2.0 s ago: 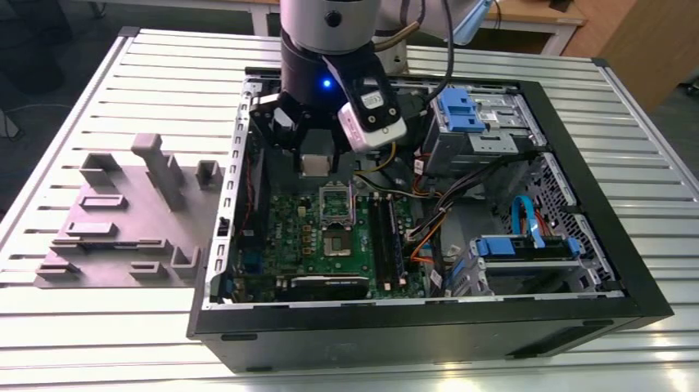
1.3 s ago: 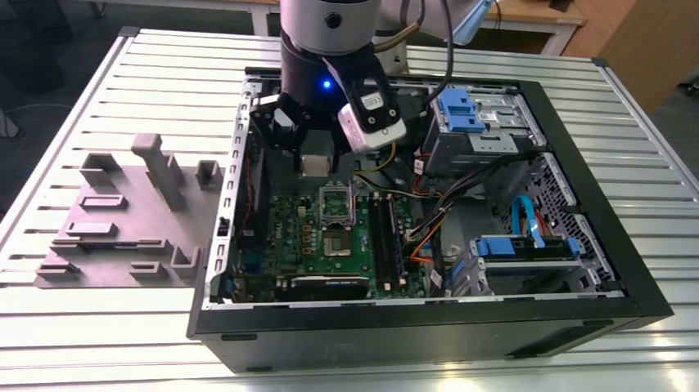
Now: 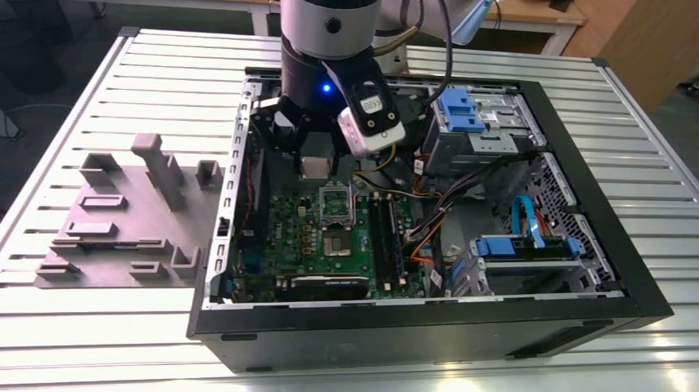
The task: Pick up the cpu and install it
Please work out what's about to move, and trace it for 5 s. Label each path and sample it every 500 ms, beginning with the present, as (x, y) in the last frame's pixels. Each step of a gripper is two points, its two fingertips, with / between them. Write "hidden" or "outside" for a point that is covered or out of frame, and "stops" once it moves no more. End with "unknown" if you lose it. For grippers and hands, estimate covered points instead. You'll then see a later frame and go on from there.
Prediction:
silver square CPU chip: (315, 168) (315, 168) (315, 169) (316, 170) (316, 170) (317, 171) (318, 171) (319, 173) (322, 175) (326, 177) (328, 180)
gripper: (334, 174)/(303, 174) (334, 175)/(303, 175) (334, 176)/(303, 176) (335, 177)/(305, 177) (336, 177)/(305, 177) (336, 177)/(306, 177) (336, 178)/(306, 178) (337, 180)/(307, 180) (340, 181)/(310, 181) (344, 183)/(315, 183) (347, 186)/(318, 186)

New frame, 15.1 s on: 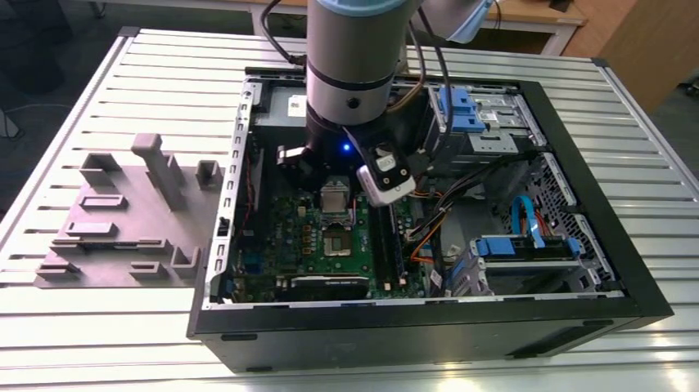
silver square CPU chip: (333, 201) (334, 203) (335, 206) (338, 208) (338, 209) (339, 210) (339, 212) (339, 215) (338, 218) stops
gripper: (351, 207)/(323, 208) (351, 209)/(323, 210) (353, 213)/(325, 213) (355, 214)/(328, 215) (356, 215)/(329, 215) (356, 215)/(329, 216) (356, 216)/(329, 217) (356, 219)/(329, 220) (356, 223)/(329, 223) stops

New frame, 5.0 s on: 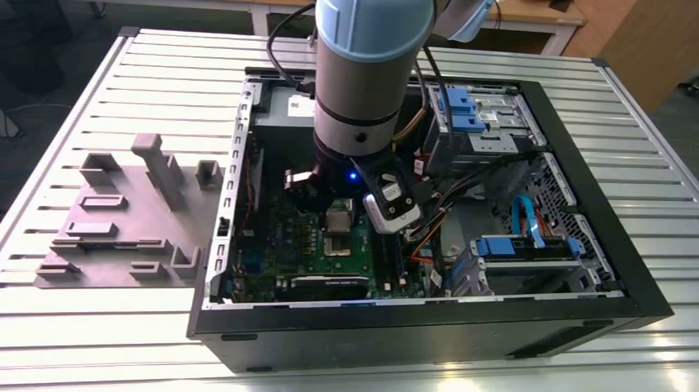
silver square CPU chip: (337, 221) (337, 222) (337, 224) (337, 225) (337, 226) (337, 230) (337, 233) (337, 235) stops
gripper: (356, 226)/(329, 227) (356, 226)/(329, 227) (356, 228)/(329, 229) (356, 229)/(329, 230) (356, 231)/(329, 232) (356, 234)/(329, 235) (356, 239)/(329, 240) (355, 241)/(329, 242) stops

